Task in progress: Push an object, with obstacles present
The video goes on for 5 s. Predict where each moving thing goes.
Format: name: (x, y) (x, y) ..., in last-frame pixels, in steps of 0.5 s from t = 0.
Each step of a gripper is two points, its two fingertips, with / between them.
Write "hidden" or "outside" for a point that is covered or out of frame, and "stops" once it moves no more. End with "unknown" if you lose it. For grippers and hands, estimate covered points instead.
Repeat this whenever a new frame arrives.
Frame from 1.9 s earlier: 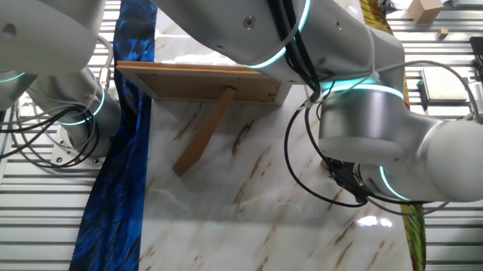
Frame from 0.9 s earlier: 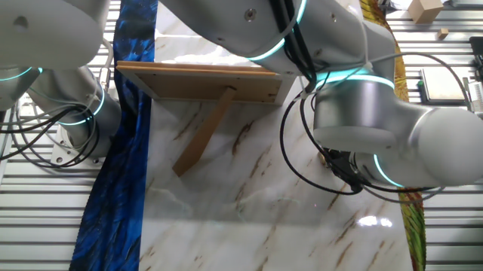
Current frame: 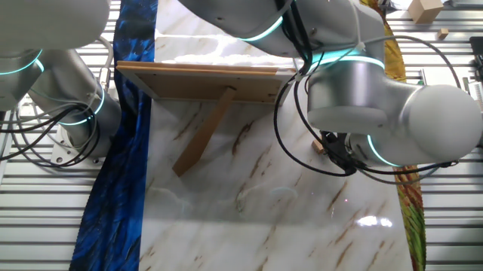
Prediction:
small wooden block: (321, 146) (321, 146) (321, 146) (321, 146) hidden hidden hidden hidden (332, 131) stops
gripper: (327, 154)/(327, 154) (328, 159)/(328, 159) (326, 160)/(326, 160) (318, 155)/(326, 166) (315, 157)/(320, 164) (315, 152)/(319, 159) (314, 144)/(319, 150) (319, 132)/(319, 132) (322, 125)/(322, 125) (319, 128)/(319, 128) (323, 138)/(323, 138)

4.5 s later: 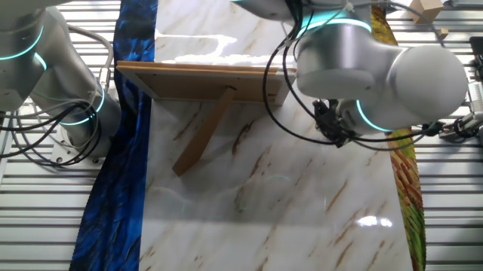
small wooden block: (332, 131) (332, 131) (332, 131) (332, 131) (332, 131) (331, 128) (327, 114) (320, 103) (317, 99) stops
gripper: (319, 128)/(319, 128) (323, 138)/(323, 138) (328, 154)/(328, 154) (327, 154)/(327, 154) (333, 147)/(333, 147) (334, 138)/(334, 138) (332, 121)/(332, 121) (327, 108)/(327, 108) (326, 104)/(326, 104) (328, 115)/(328, 115) (328, 118)/(328, 118)

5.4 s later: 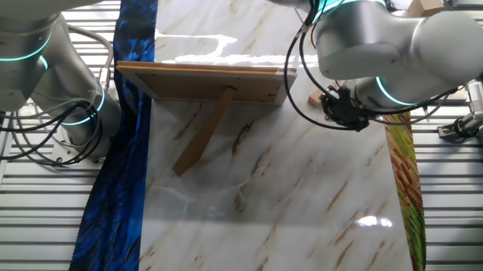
small wooden block: (316, 99) (316, 99) (315, 99) (309, 90) (301, 82) (296, 79) (293, 78) stops
gripper: (328, 118)/(328, 118) (322, 123)/(322, 123) (321, 113)/(321, 113) (317, 98)/(317, 98) (310, 86)/(310, 86) (303, 81)/(303, 81) (303, 81)/(303, 81) (308, 84)/(308, 84) (311, 88)/(311, 88) (311, 87)/(311, 87) (305, 90)/(305, 90)

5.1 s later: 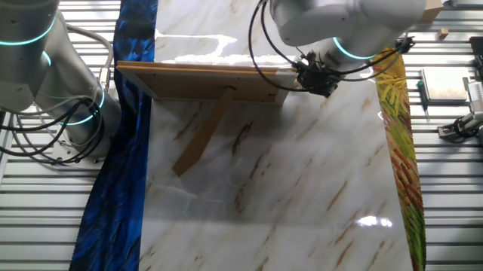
picture frame with stand: (210, 85) (210, 85) (210, 81) (210, 77) (211, 73) stops
gripper: (302, 89)/(302, 89) (295, 83)/(295, 83) (287, 76)/(287, 76) (281, 63)/(281, 63) stops

